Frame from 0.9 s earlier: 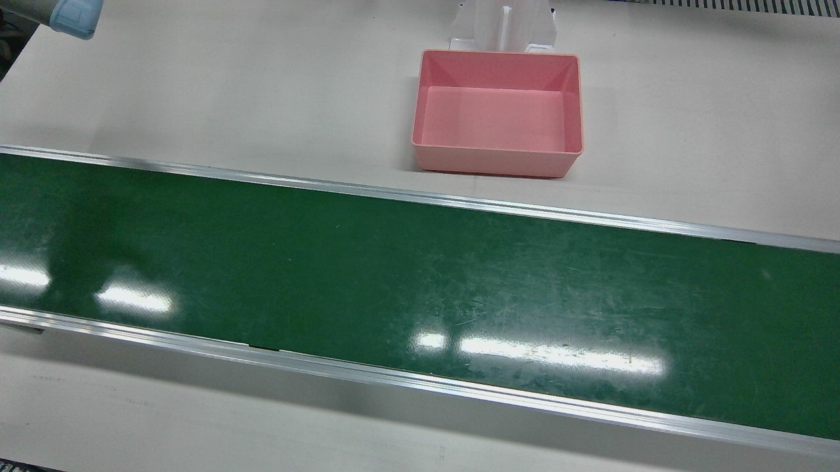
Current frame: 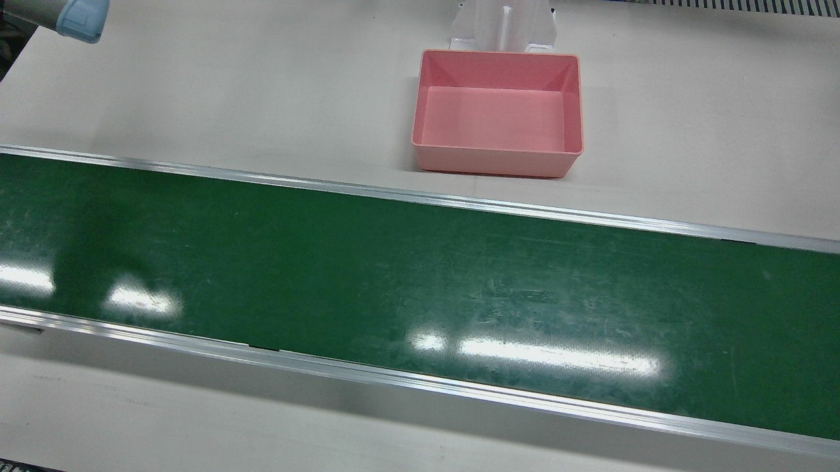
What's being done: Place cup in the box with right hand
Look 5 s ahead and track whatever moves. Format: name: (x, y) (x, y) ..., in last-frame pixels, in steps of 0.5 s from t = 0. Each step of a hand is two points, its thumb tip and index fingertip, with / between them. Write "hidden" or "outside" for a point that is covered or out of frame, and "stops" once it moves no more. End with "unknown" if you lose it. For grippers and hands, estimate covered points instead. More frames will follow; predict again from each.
light blue plastic cup: hidden hidden hidden hidden (732, 314) (660, 304) (589, 294) (518, 283) (448, 273) (382, 266) (317, 257)
five-fingered robot hand: outside outside outside outside outside outside (45, 179)/(2, 268) (76, 191)/(6, 284) (112, 201)/(22, 296) (164, 202)/(77, 294) (180, 200)/(97, 294)

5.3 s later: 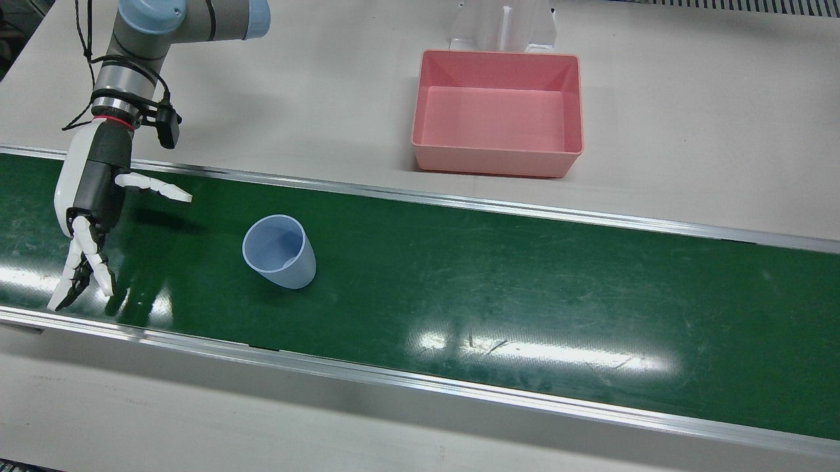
light blue plastic cup: (278, 252) (221, 244) (187, 228) (153, 213) (151, 184) (253, 110) (355, 37) (427, 48) (468, 71) (476, 98) (470, 127)
five-fingered robot hand: (190, 199)/(109, 294) (195, 200)/(117, 293) (188, 196)/(125, 276) (180, 192)/(133, 259) (193, 171)/(165, 230) (270, 93)/(278, 157) (348, 16)/(390, 85) (419, 23)/(457, 85) (467, 26)/(500, 96) (462, 14)/(495, 101) (394, 5)/(425, 94)

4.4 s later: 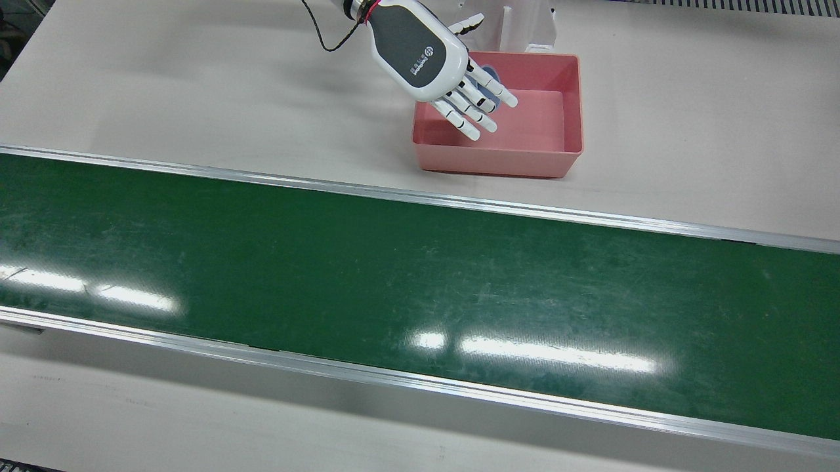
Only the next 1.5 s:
light blue plastic cup: (478, 89) (471, 118) (466, 144) (466, 144)
five-fingered robot hand: (482, 17)/(516, 104) (414, 8)/(445, 96) (319, 11)/(335, 99) (70, 84)/(0, 164)

